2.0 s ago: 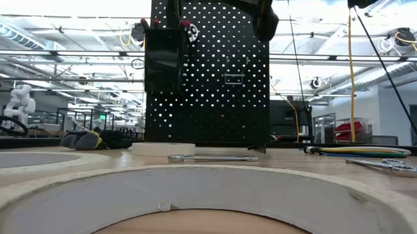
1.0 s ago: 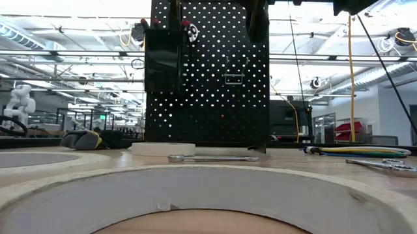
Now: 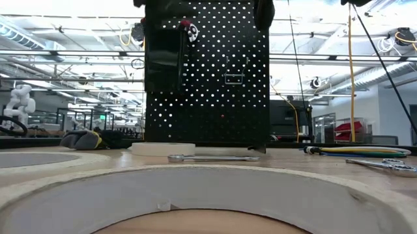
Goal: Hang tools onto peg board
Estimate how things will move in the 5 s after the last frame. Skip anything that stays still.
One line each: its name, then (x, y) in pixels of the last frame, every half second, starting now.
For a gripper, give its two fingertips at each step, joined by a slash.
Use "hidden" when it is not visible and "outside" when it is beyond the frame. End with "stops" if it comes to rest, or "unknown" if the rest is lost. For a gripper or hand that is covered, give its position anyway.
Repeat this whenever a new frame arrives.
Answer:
robot's left gripper: (198, 6)/outside (179, 0)/outside (191, 2)/outside outside outside outside outside outside outside outside outside
robot's right gripper: outside outside (241, 15)/(242, 15) outside outside outside outside outside outside outside outside

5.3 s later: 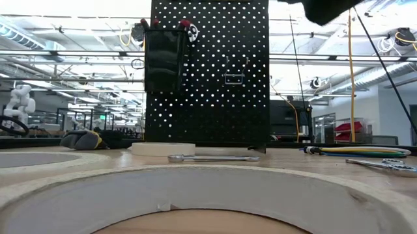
small silver wrench: hidden hidden hidden hidden hidden hidden hidden hidden (240, 1) (232, 1) (231, 1)
robot's right gripper: outside outside outside outside outside outside outside outside outside outside (225, 2)/(225, 3)

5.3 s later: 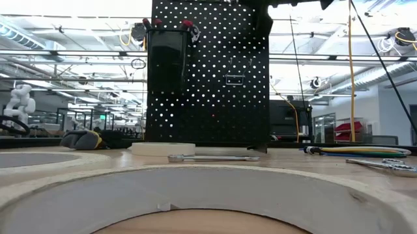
small silver wrench: (233, 0) (238, 1) (238, 2) (235, 1) (236, 1) (236, 2) (237, 3) (237, 6) (236, 12) stops
robot's right gripper: outside outside (232, 5)/(232, 5) (230, 4)/(230, 5) (230, 6)/(230, 6) (231, 9)/(231, 10) (230, 6)/(231, 16) (229, 3)/(232, 22) (235, 15)/(241, 30) (256, 3)/(261, 21) outside/(296, 17)

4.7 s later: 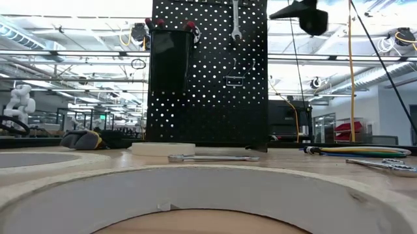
silver combination wrench: (403, 165) (403, 165) (403, 165) (403, 165) (403, 165) (403, 165) (403, 165) (403, 165) (403, 165) (390, 162) (384, 162)
robot's left gripper: outside outside outside outside (186, 27)/(184, 12) (190, 44)/(191, 32) (178, 40)/(174, 28) (176, 30)/(172, 19) (177, 30)/(173, 20) (177, 30)/(173, 20) (180, 19)/(176, 6)
robot's right gripper: outside/(268, 16) (321, 6)/(335, 36) (402, 90)/outside (375, 75)/(394, 90) (350, 97)/(373, 110) (406, 142)/outside (409, 164)/outside outside outside outside (389, 147)/(389, 147)

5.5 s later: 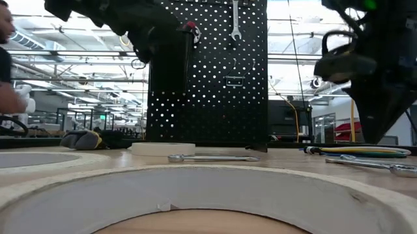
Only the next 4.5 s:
large silver wrench: (373, 166) (373, 166) (373, 166) (373, 166) (373, 166) (373, 166) (373, 166) (373, 166) (371, 166) (364, 166)
robot's left gripper: (183, 32)/(180, 18) (227, 28)/(227, 14) (299, 43)/(301, 32) (291, 74)/(291, 73) (291, 72)/(291, 72) (291, 73)/(291, 73) (291, 73)/(291, 73) (292, 72)/(292, 72) (287, 80)/(287, 80) (285, 82)/(285, 82)
robot's right gripper: (373, 144)/(374, 144) (368, 100)/(368, 100) (378, 102)/(378, 102) (374, 126)/(374, 126) (391, 140)/(391, 140) (393, 144)/(393, 144) (391, 145)/(391, 145) (393, 159)/(393, 159) (389, 169)/(389, 169) (355, 153)/(355, 153)

